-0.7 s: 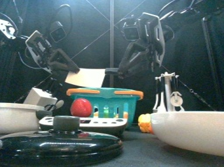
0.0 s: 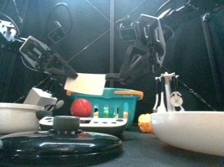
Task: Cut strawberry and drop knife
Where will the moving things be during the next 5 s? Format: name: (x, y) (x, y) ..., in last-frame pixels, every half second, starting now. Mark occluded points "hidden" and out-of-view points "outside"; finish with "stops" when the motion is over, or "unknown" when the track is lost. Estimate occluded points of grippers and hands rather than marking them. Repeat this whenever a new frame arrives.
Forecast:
toy cleaver with white blade and black handle: (91, 83) (90, 81) (89, 80) (89, 82) (89, 82) (89, 83) (88, 86) (87, 88) (88, 92) (88, 94) (87, 97)
robot's left gripper: (70, 72) (70, 70) (70, 75) (72, 74) (72, 74) (71, 75) (72, 77) (70, 79) (69, 84) (66, 86) (66, 87)
robot's right gripper: (128, 73) (125, 68) (122, 68) (121, 69) (122, 71) (122, 73) (121, 76) (121, 77) (123, 81) (124, 84) (124, 90)

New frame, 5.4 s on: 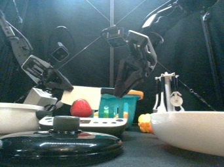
toy cleaver with white blade and black handle: (87, 97) (86, 97) (86, 97) (85, 99) (85, 99) (84, 103) (84, 105) (92, 105) (98, 99) (103, 92) (139, 92)
red toy strawberry: (82, 108) (82, 108) (82, 108) (81, 109) (81, 109) (81, 108) (19, 128) (12, 129) (10, 130) stops
robot's left gripper: (64, 88) (62, 91) (60, 94) (60, 95) (60, 96) (58, 99) (57, 100) (60, 89) (61, 85) (64, 73) (66, 70)
robot's right gripper: (124, 90) (124, 88) (124, 89) (123, 92) (123, 92) (123, 91) (122, 92) (123, 92) (128, 91) (136, 80) (175, 76)

